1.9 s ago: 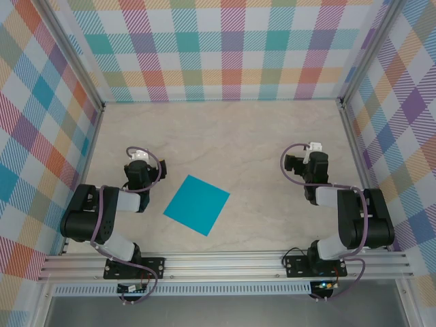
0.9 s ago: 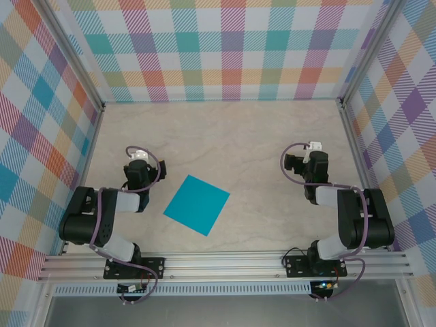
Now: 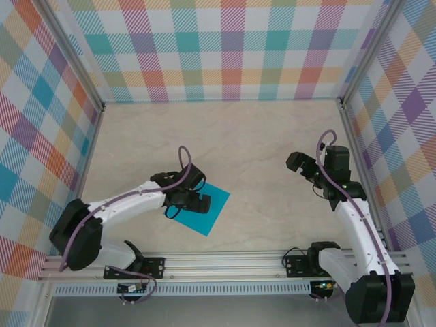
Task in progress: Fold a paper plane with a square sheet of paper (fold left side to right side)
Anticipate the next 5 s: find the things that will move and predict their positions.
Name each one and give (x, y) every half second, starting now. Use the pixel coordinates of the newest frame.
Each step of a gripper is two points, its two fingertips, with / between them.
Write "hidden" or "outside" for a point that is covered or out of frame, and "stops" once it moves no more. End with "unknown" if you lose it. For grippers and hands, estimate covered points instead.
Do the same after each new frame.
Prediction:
blue paper sheet: (197, 205) (197, 205) (209, 196) (221, 180) (224, 179) (226, 178) (226, 178) (226, 178) (226, 178) (222, 177) (227, 170)
robot's left gripper: (181, 201)/(204, 206) (189, 202)/(211, 209) (202, 193)/(224, 198) (216, 175)/(236, 176) (216, 170)/(237, 168) (207, 174)/(224, 168) (208, 178)/(224, 172) (208, 178)/(224, 173) (208, 178)/(225, 173) (206, 178)/(223, 173) (183, 170)/(198, 161)
robot's right gripper: (291, 159)/(311, 169) (292, 164)/(312, 175) (293, 164)/(313, 175) (293, 165)/(313, 177) (280, 169)/(299, 180) (247, 164)/(269, 169) (241, 166)/(263, 171) (237, 168)/(259, 172) (232, 169)/(251, 172) (229, 173)/(235, 174) (232, 163)/(234, 164)

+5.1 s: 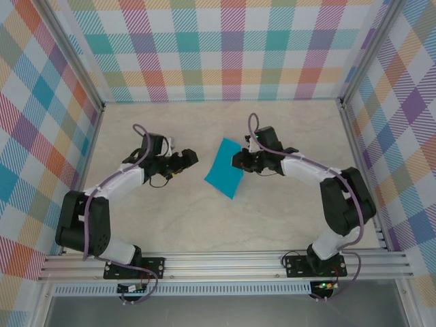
blue paper sheet: (228, 168) (242, 148) (237, 155) (236, 159) (230, 171) (225, 177) (224, 176) (227, 176) (231, 174) stops
robot's left gripper: (183, 170)/(198, 161) (197, 153)/(205, 151) (217, 148)/(220, 154) (219, 154)/(220, 155) (218, 165)/(218, 165) (210, 176)/(210, 176) (208, 175)/(209, 175) (214, 171)/(222, 169) (226, 174)/(233, 172) (230, 173)/(235, 171) (230, 174)/(235, 173)
robot's right gripper: (232, 164)/(234, 164) (244, 149)/(245, 149) (246, 156)/(246, 155) (246, 157)/(247, 155) (251, 153)/(269, 154) (242, 166)/(252, 170) (236, 170)/(242, 173) (237, 172)/(243, 175) (234, 171)/(241, 174) (242, 167)/(249, 172) (236, 163)/(241, 168)

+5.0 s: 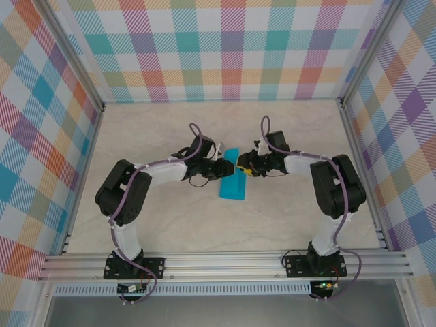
robot's left gripper: (231, 174)/(235, 173) (222, 173)/(233, 171) (222, 174)/(233, 172) (225, 178)/(234, 176) (224, 179)/(232, 177) (224, 179)/(232, 177) (224, 179)/(232, 177) (224, 179)/(232, 177) (224, 179)/(232, 177) (224, 179)/(232, 177) (225, 170)/(234, 168)
robot's right gripper: (236, 165)/(240, 169) (241, 171)/(241, 171) (246, 174)/(246, 175) (245, 175)/(246, 176) (250, 169)/(257, 172) (257, 180)/(262, 182) (257, 180)/(262, 182) (256, 181)/(258, 182) (243, 174)/(243, 174) stops

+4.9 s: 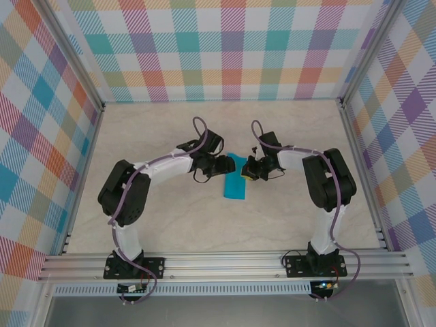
robot's left gripper: (221, 172)/(232, 170) (233, 176)/(237, 175) (228, 180)/(231, 179) (216, 179)/(220, 178) (234, 171)/(237, 170) (234, 171)/(236, 171) (229, 164)/(232, 163) (231, 154)/(233, 153) (230, 149)/(233, 147) (228, 160)/(231, 159) (230, 170)/(233, 169)

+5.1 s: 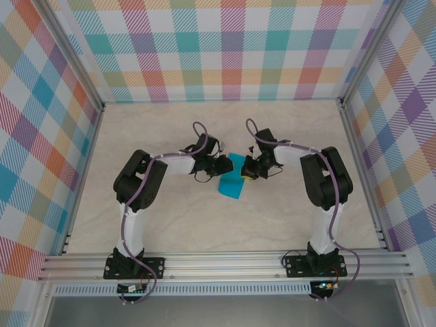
robot's left gripper: (230, 170)/(233, 169) (230, 170)/(233, 170) (230, 170)/(233, 170) (222, 186)/(224, 185) (212, 198)/(216, 198) (216, 177)/(223, 175) (215, 181)/(226, 178) (217, 185)/(229, 183) (226, 194)/(238, 193) (220, 189)/(234, 187) (228, 168)/(232, 167)
robot's right gripper: (242, 176)/(242, 176) (239, 152)/(239, 152) (233, 161)/(233, 161) (233, 162)/(233, 162) (232, 162)/(232, 162) (236, 146)/(256, 150) (252, 177)/(274, 181) (256, 176)/(279, 180) (256, 176)/(280, 180) (251, 175)/(274, 180) (250, 178)/(272, 184)

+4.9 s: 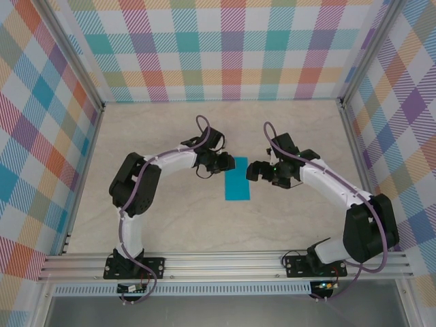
robot's left gripper: (228, 168)/(233, 167) (229, 169)/(232, 168) (229, 170)/(232, 169) (225, 170)/(233, 167) (226, 180)/(240, 184) (236, 187)/(256, 202) (237, 187)/(251, 202) (243, 192)/(246, 196) (243, 196)/(243, 196) (241, 192)/(241, 192) (234, 190)/(234, 190)
robot's right gripper: (250, 177)/(272, 182) (246, 179)/(267, 185) (238, 182)/(251, 190) (236, 177)/(245, 184) (234, 166)/(242, 173) (233, 166)/(241, 173) (233, 167)/(241, 174) (234, 168)/(242, 175) (233, 163)/(243, 171) (256, 147)/(272, 159) (250, 185)/(254, 188)

